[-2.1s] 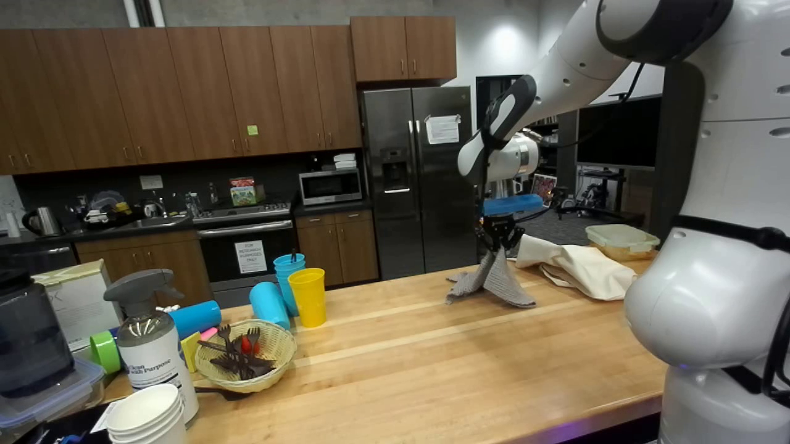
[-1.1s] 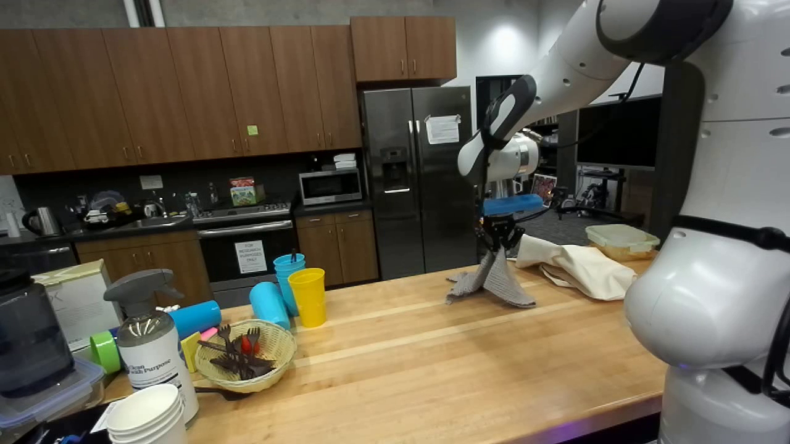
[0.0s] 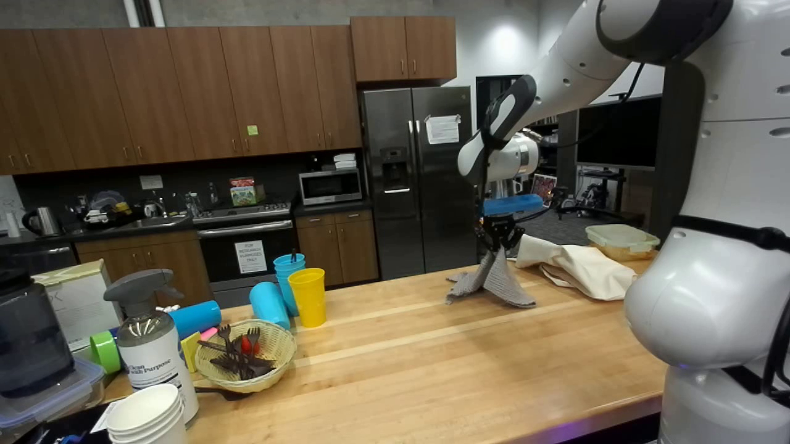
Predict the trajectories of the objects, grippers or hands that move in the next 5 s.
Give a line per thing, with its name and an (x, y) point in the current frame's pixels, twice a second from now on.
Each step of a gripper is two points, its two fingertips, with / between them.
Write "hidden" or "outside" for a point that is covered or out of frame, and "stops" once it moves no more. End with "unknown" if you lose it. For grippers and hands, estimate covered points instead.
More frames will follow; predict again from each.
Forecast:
gray towel: (492, 280) (492, 280) (492, 280) (492, 280) (492, 280) (492, 281) (497, 282) (514, 283) (531, 285) (541, 285) (531, 276)
gripper: (504, 265)/(502, 265) (504, 265)/(502, 265) (504, 265)/(502, 265) (504, 265)/(502, 265) (504, 265)/(502, 265) (504, 265)/(502, 265) (506, 270)/(504, 270) (533, 288)/(531, 288) (560, 290)/(558, 291) (563, 289)/(561, 289) (549, 267)/(547, 267)

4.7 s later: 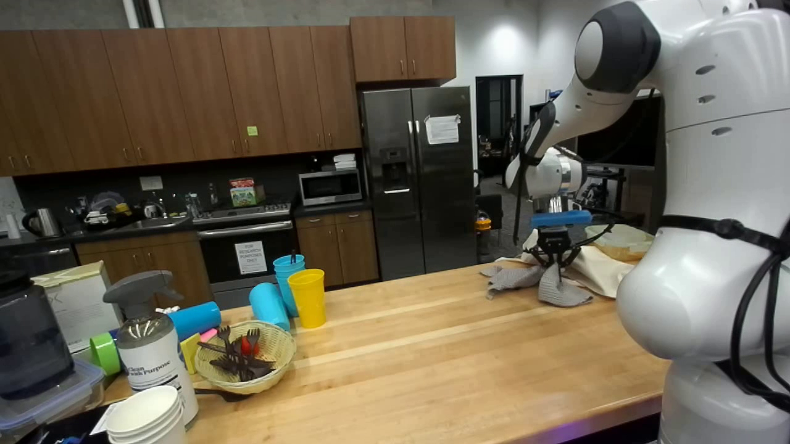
gray towel: (539, 282) (522, 270) (494, 258) (469, 247) (452, 243) (433, 260) (448, 286) (494, 293) (523, 292) (526, 284) (510, 264)
gripper: (559, 283)/(557, 283) (534, 250)/(532, 250) (499, 229)/(497, 229) (478, 221)/(476, 221) (458, 217)/(456, 218) (441, 229)/(439, 230) (457, 258)/(455, 258) (510, 279)/(507, 280) (547, 282)/(545, 282) (543, 268)/(541, 268) (518, 232)/(516, 232)

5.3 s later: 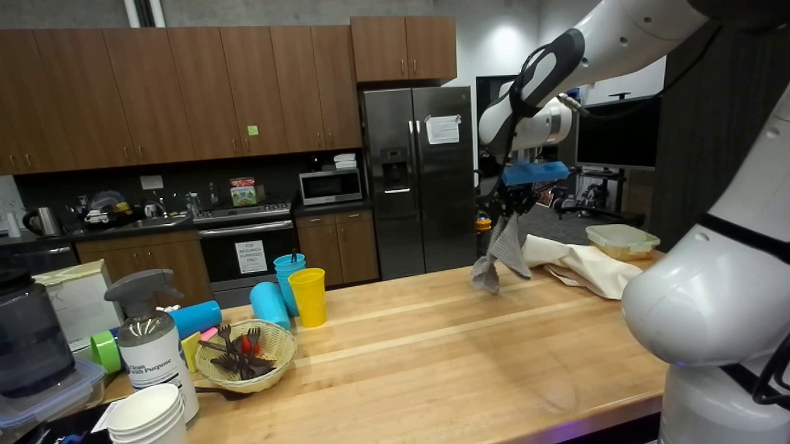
gray towel: (501, 254) (520, 286) (543, 308) (562, 310) (566, 307) (554, 286) (530, 254) (504, 223) (493, 215) (485, 213) (477, 210)
gripper: (514, 230)/(512, 230) (531, 264)/(529, 264) (563, 308)/(561, 308) (592, 319)/(590, 319) (597, 319)/(594, 319) (572, 273)/(569, 273) (544, 235)/(542, 235) (513, 203)/(512, 203) (486, 164)/(484, 164) (470, 129)/(468, 130) (487, 167)/(485, 168)

